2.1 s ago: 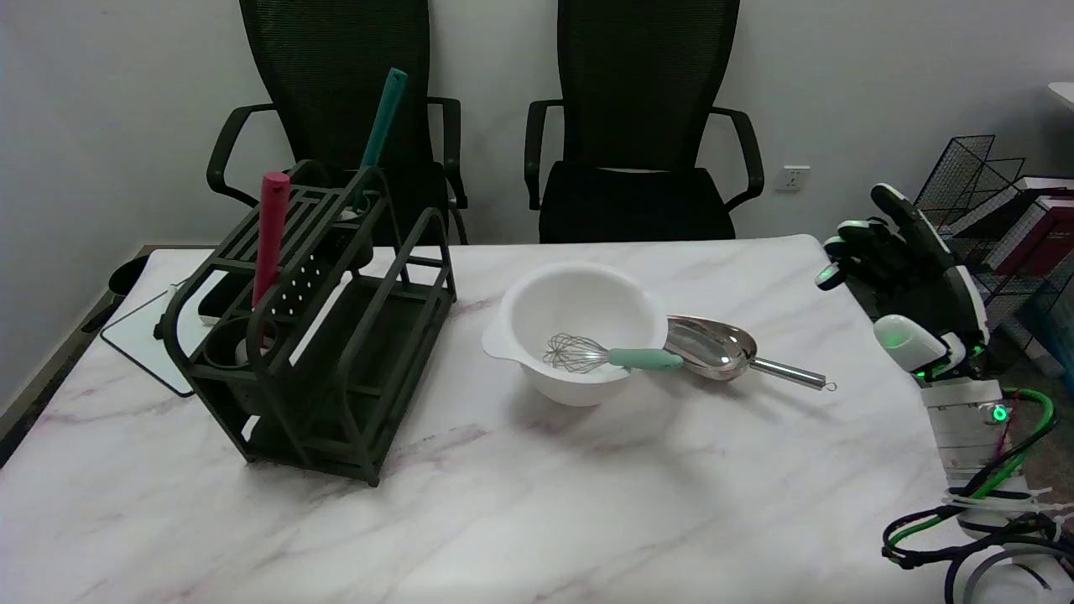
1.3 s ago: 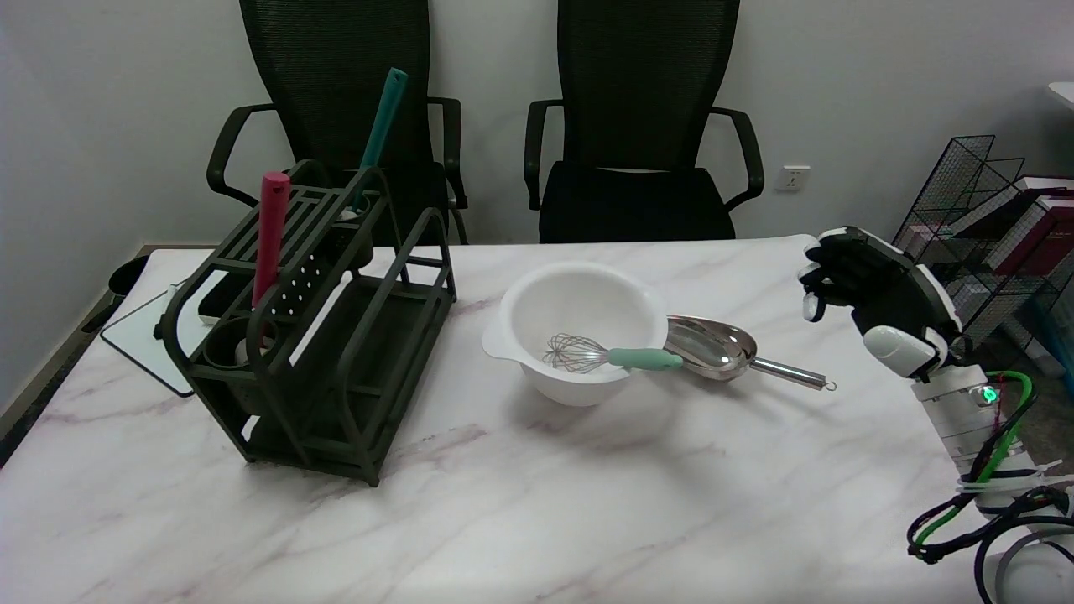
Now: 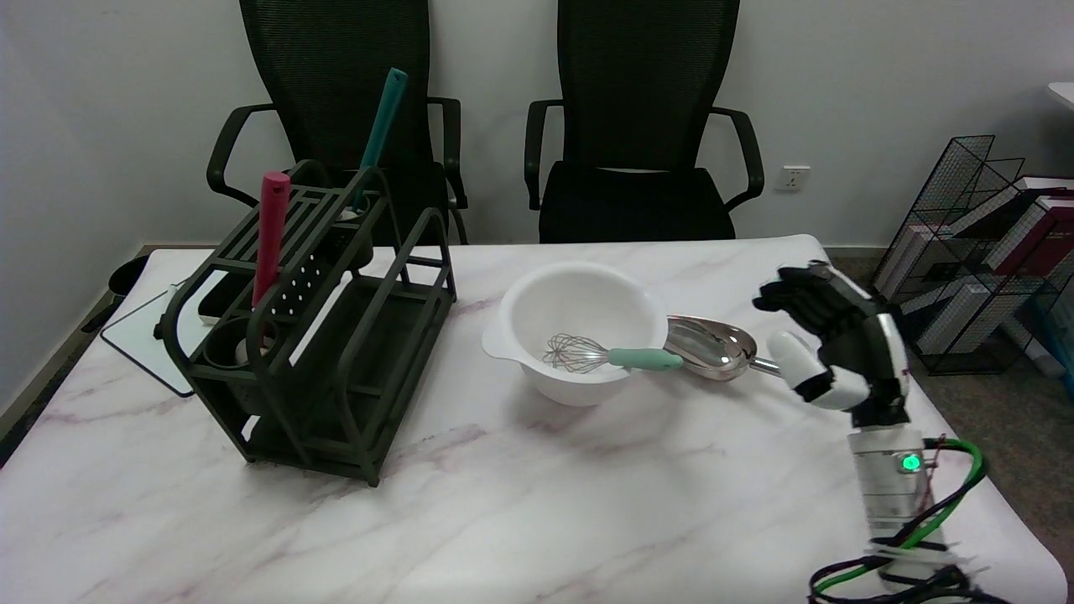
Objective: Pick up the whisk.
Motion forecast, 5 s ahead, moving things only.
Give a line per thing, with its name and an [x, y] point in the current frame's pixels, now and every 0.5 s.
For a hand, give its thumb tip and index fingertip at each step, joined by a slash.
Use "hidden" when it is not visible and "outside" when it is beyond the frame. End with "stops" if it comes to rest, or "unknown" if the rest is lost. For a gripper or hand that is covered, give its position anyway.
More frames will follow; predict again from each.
five-fingered robot hand: [777, 339]/[757, 302] [683, 359]/[725, 292] [662, 349]/[754, 284] [656, 344]/[755, 284] [654, 340]/[749, 287] [652, 336]/[743, 290] [649, 343]/[735, 302] [636, 343]/[716, 306] [621, 336]/[695, 300] [611, 327]/[681, 292] [610, 310]/[681, 272]

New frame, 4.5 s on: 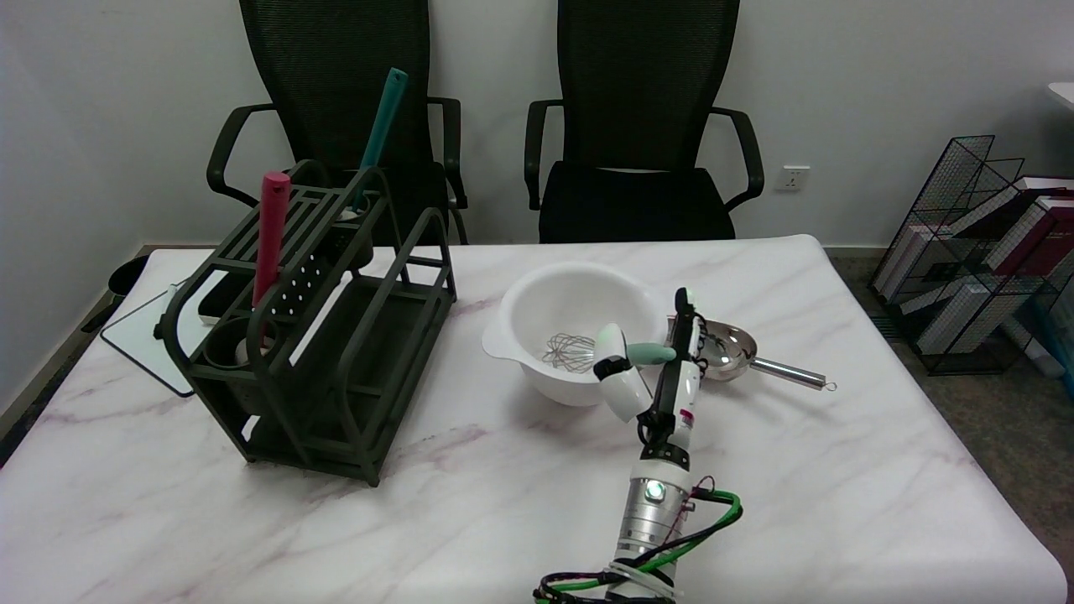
wire whisk with mint green handle: [607, 352] [607, 345] [607, 337] [609, 332] [611, 327] stops
five-fingered robot hand: [611, 327]/[681, 292] [610, 310]/[681, 272] [609, 294]/[681, 252] [614, 284]/[681, 242] [616, 270]/[639, 238] [616, 255]/[624, 232] [617, 248]/[612, 241] [606, 251]/[616, 251] [592, 257]/[624, 260] [599, 242]/[624, 270] [606, 232]/[619, 267]

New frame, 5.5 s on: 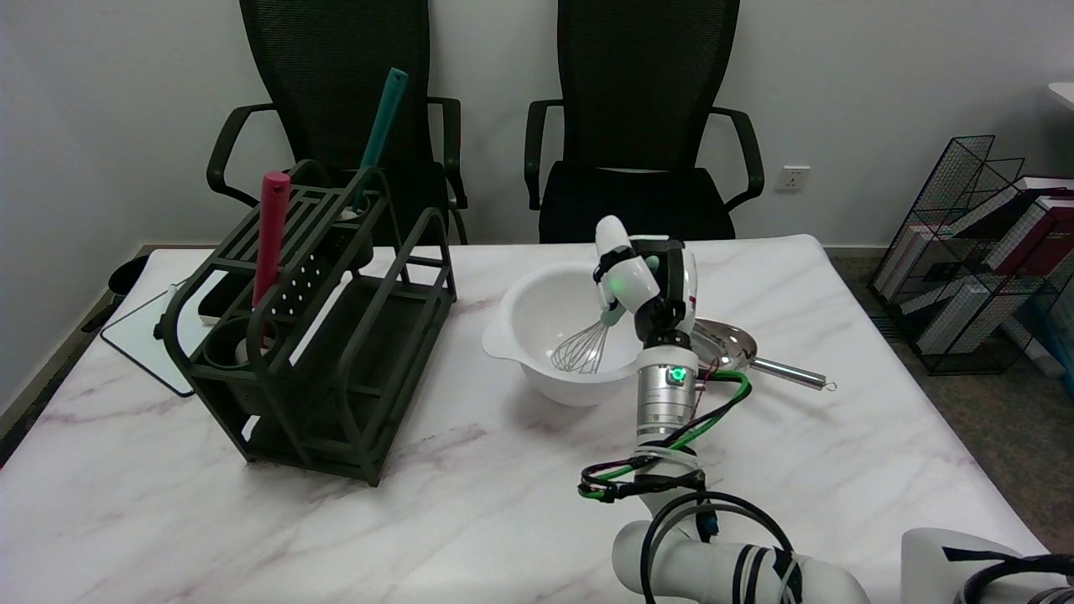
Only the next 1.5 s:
wire whisk with mint green handle: [606, 314] [609, 301] [648, 282] [676, 268]
five-fingered robot hand: [607, 220]/[609, 255] [622, 193]/[609, 247] [697, 158]/[685, 220] [750, 134]/[738, 201]

